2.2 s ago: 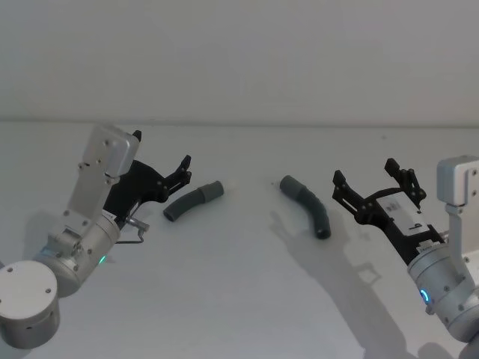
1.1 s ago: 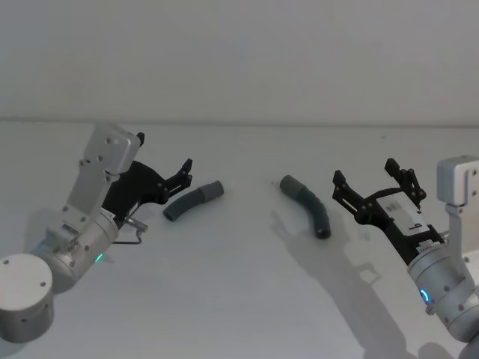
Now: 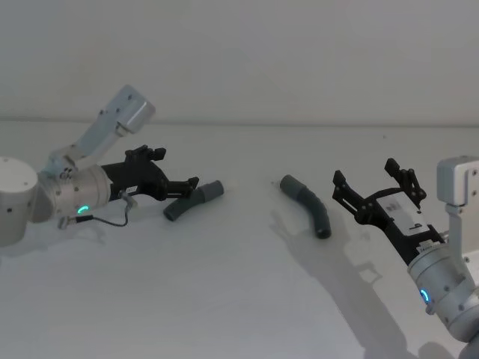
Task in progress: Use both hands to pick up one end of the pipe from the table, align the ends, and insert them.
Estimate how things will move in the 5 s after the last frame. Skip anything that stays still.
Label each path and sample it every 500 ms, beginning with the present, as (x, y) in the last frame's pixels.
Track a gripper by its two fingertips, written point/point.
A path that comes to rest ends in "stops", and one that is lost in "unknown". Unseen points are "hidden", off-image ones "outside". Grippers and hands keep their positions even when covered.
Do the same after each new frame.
robot's left gripper: (166, 150)/(197, 180) (174, 157)/(202, 187) (181, 162)/(207, 191) (192, 164)/(217, 193) (196, 168)/(221, 195) (201, 173)/(225, 200) (200, 180)/(225, 206) (205, 187)/(220, 203) (207, 191)/(216, 201) stops
robot's right gripper: (338, 175)/(388, 162) (338, 175)/(388, 162) (338, 174)/(388, 162) (338, 175)/(388, 162) (338, 175)/(388, 162) (338, 174)/(388, 162) (338, 175)/(388, 162) (338, 175)/(388, 162) (338, 175)/(388, 162) (334, 176)/(383, 161) (320, 182)/(364, 163)

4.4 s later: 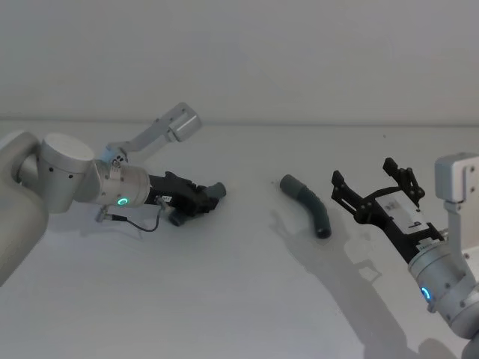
robot's right gripper: (337, 175)/(386, 162) (323, 181)/(368, 163) (311, 184)/(352, 164) (304, 190)/(343, 169) (302, 197)/(339, 176) (296, 202)/(333, 182) (293, 208)/(329, 191) (292, 213)/(329, 197) (293, 217)/(330, 201) (298, 216)/(326, 204) (300, 215)/(323, 205)

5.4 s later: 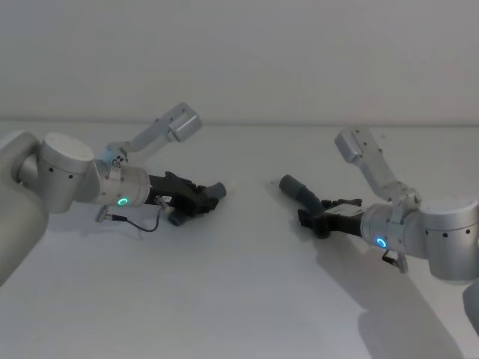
gray hose with white connector: (202, 200) (202, 200) (202, 200) (202, 200) (201, 198) (200, 188) (199, 185) (199, 188) (199, 195) (200, 200) (202, 202)
gray corrugated hose with socket: (308, 203) (308, 203) (307, 205) (307, 206) (306, 206) (309, 194) (305, 196) (301, 201) (296, 208) (293, 212) (291, 214)
robot's left gripper: (207, 191)/(216, 201) (207, 191)/(216, 201) (207, 191)/(216, 201) (207, 191)/(216, 201) (207, 189)/(216, 199) (207, 178)/(215, 190) (208, 173)/(215, 186) (211, 179)/(215, 193) (212, 187)/(215, 202) (213, 191)/(215, 206) (216, 194)/(217, 209)
robot's right gripper: (301, 215)/(322, 206) (303, 215)/(320, 207) (305, 214)/(319, 208) (306, 214)/(318, 209) (306, 213)/(317, 208) (309, 201)/(321, 195) (309, 200)/(320, 192) (305, 213)/(314, 202) (300, 220)/(307, 208) (297, 220)/(304, 208) (296, 222)/(303, 210)

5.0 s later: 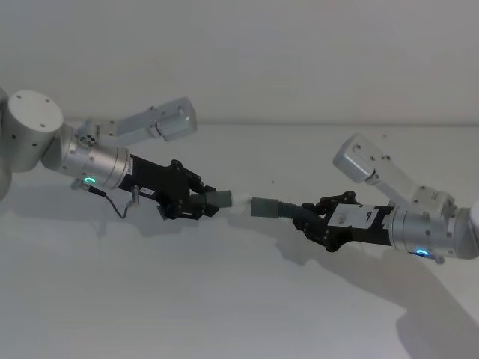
gray corrugated hose with socket: (291, 214) (292, 211) (293, 207) (293, 206) stops
robot's right gripper: (296, 222)/(303, 210) (297, 220)/(304, 208) (297, 216)/(304, 204) (297, 215)/(304, 203) (297, 214)/(304, 202) (296, 214)/(303, 202) stops

